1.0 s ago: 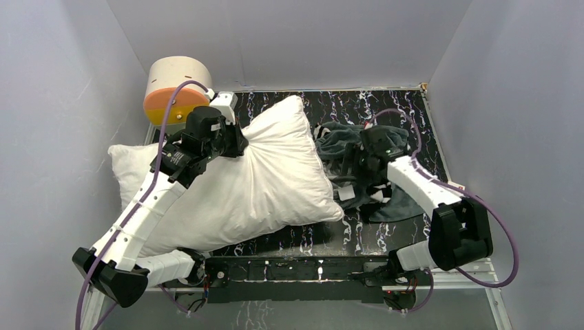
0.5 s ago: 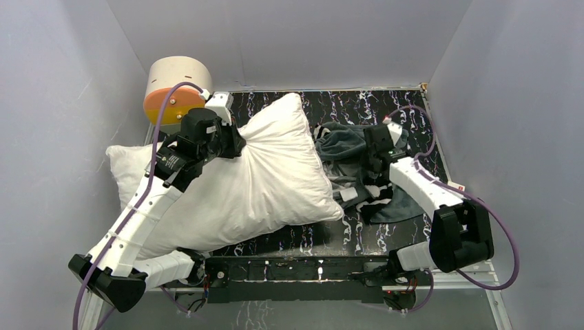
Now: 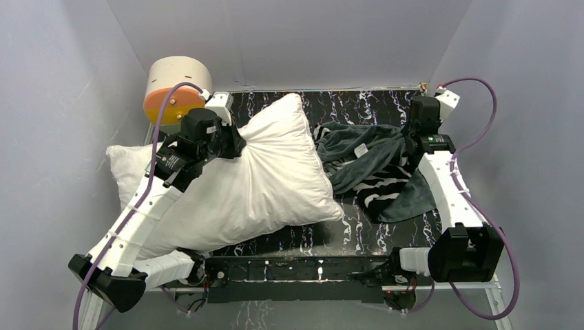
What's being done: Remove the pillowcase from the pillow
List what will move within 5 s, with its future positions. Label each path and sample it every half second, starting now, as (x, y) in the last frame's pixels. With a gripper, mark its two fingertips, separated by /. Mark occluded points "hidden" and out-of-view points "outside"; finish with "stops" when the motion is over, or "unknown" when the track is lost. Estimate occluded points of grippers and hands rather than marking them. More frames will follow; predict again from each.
white pillow: (225, 181) (226, 181) (226, 182) (227, 183) (228, 185) (229, 187) (231, 187) (240, 185) (250, 186) (249, 188) (273, 177)
dark grey-green pillowcase: (375, 170) (374, 170) (375, 168) (381, 165) (380, 165) (376, 163) (387, 149) (389, 142) (392, 143) (400, 136) (400, 142)
robot's left gripper: (243, 140)/(244, 140) (244, 141)/(245, 142) (244, 142)/(245, 142) (246, 144)/(247, 144) (251, 147)/(252, 147) (255, 149)/(257, 149) (262, 150)/(263, 151) (284, 148)/(286, 148) (266, 141)/(290, 145) (204, 144)/(237, 143) (196, 151)/(229, 148)
robot's right gripper: (413, 128)/(417, 131) (368, 134)/(388, 141) (353, 180)/(360, 182) (399, 124)/(403, 126) (365, 151)/(387, 158) (362, 166)/(372, 168) (389, 121)/(391, 122) (384, 127)/(398, 132) (357, 132)/(376, 140) (325, 176)/(325, 176) (349, 141)/(364, 146)

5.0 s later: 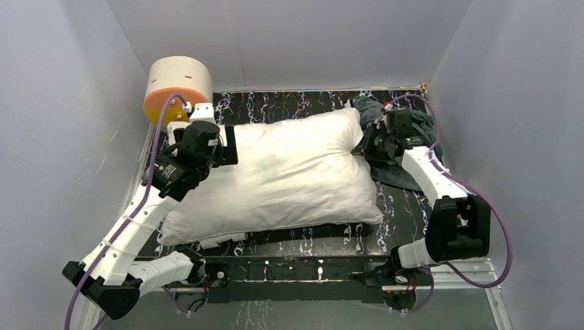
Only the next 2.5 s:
robot's left gripper: (198, 150)/(231, 148) (197, 155)/(228, 151) (205, 162)/(233, 155) (204, 160)/(231, 152) (192, 156)/(221, 146) (181, 151)/(211, 139)
robot's right gripper: (352, 152)/(355, 153) (325, 148)/(341, 147) (321, 153)/(337, 151) (278, 157)/(292, 149) (275, 163)/(291, 154) (348, 118)/(379, 117)

